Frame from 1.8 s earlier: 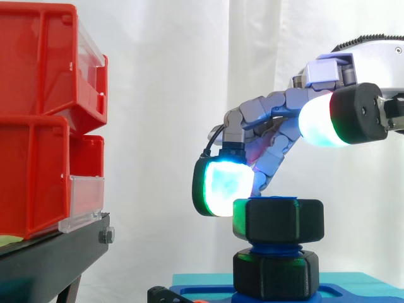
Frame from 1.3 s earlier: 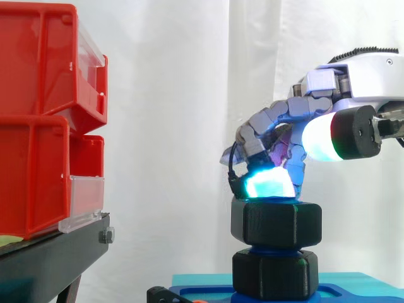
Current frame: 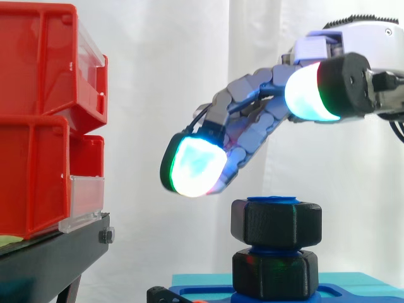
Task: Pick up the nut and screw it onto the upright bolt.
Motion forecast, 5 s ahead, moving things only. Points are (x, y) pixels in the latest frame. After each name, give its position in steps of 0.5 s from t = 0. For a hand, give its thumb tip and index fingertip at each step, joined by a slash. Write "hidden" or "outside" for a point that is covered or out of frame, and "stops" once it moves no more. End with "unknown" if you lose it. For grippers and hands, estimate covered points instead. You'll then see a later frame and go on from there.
robot hand with glowing fingertips: (286, 96)/(188, 194) (284, 107)/(198, 204) (283, 118)/(208, 214) (284, 130)/(228, 221) (286, 132)/(259, 217) (279, 105)/(259, 191) (280, 107)/(229, 205) (281, 109)/(200, 219) (282, 112)/(183, 228) (284, 116)/(198, 225) (283, 125)/(225, 221)

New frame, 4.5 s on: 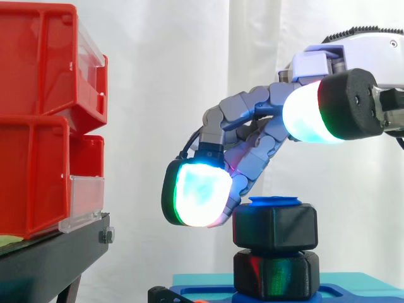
robot hand with glowing fingertips: (284, 116)/(198, 225) (283, 125)/(225, 221) (287, 130)/(251, 220) (286, 123)/(266, 207) (273, 66)/(188, 159) (279, 93)/(177, 205) (288, 109)/(189, 224) (290, 119)/(199, 229) (290, 134)/(209, 230) (298, 165)/(221, 240) (298, 163)/(232, 236)

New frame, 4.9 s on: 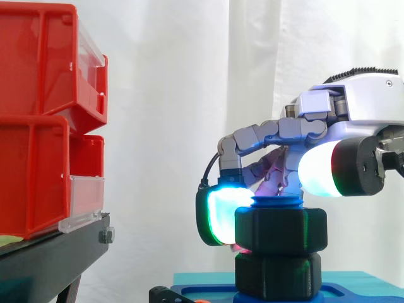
robot hand with glowing fingertips: (299, 172)/(234, 243) (291, 130)/(226, 208) (283, 88)/(218, 174) (288, 91)/(206, 184) (301, 125)/(191, 225) (302, 135)/(194, 229) (303, 145)/(198, 233) (303, 150)/(217, 234) (304, 155)/(247, 233) (305, 150)/(274, 223) (294, 103)/(246, 187)

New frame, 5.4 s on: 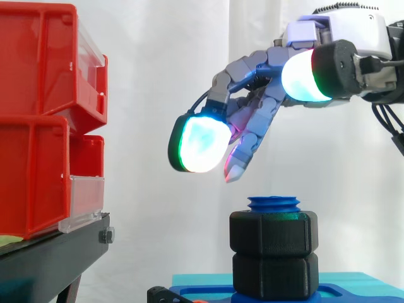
robot hand with glowing fingertips: (283, 78)/(197, 170) (293, 101)/(200, 197) (302, 122)/(205, 221) (306, 134)/(217, 227) (306, 139)/(232, 227) (312, 149)/(271, 230) (314, 146)/(274, 226) (311, 130)/(229, 223) (311, 124)/(221, 220) (314, 129)/(220, 221) (314, 133)/(223, 221)

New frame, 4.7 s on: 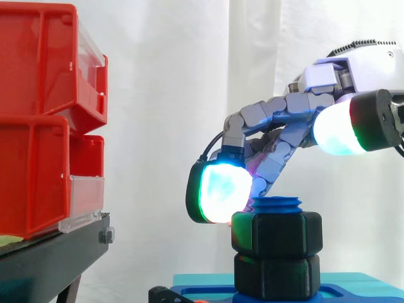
robot hand with glowing fingertips: (314, 131)/(220, 222) (313, 134)/(225, 221) (312, 138)/(230, 220) (313, 138)/(232, 223) (312, 139)/(232, 228) (314, 151)/(229, 239) (313, 156)/(228, 244) (313, 159)/(231, 249) (309, 171)/(249, 264) (306, 187)/(256, 281) (299, 166)/(254, 264)

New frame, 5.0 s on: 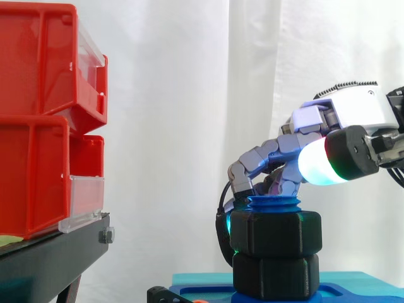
robot hand with glowing fingertips: (299, 166)/(254, 264) (303, 141)/(249, 242) (320, 105)/(260, 199) (347, 116)/(278, 192) (373, 127)/(295, 184) (391, 127)/(305, 171) (379, 101)/(291, 149) stops

